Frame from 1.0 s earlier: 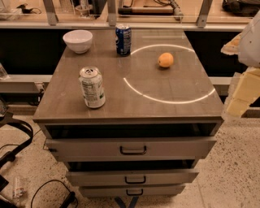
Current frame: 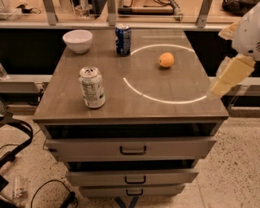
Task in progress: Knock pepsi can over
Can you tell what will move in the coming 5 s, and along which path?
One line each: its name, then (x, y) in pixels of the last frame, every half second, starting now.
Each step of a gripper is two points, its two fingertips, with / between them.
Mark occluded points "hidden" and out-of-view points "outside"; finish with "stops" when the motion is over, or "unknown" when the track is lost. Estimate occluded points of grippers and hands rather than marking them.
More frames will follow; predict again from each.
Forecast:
robot gripper: (212, 98)/(208, 93) (195, 87)/(194, 83) (185, 62)/(185, 58) (183, 50)/(183, 47) (173, 45)/(173, 42) (159, 35)/(159, 31) (145, 24)/(146, 21) (133, 30)/(135, 27) (123, 35)/(125, 32) (120, 36)/(123, 32) (116, 36)/(122, 32)

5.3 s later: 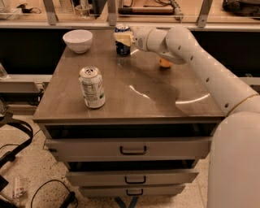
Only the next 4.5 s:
blue pepsi can: (123, 40) (121, 40) (120, 41) (127, 34) (134, 27) (134, 30) (128, 38) (125, 45) (123, 49) (121, 52)
robot gripper: (114, 36)/(121, 32) (113, 37)/(120, 33) (111, 37)/(118, 33) (117, 32)/(123, 28) (123, 27)/(128, 22) (123, 32)/(127, 27) (117, 41)/(121, 35) (114, 49)/(117, 43) (112, 55)/(115, 48) (111, 58)/(114, 50)

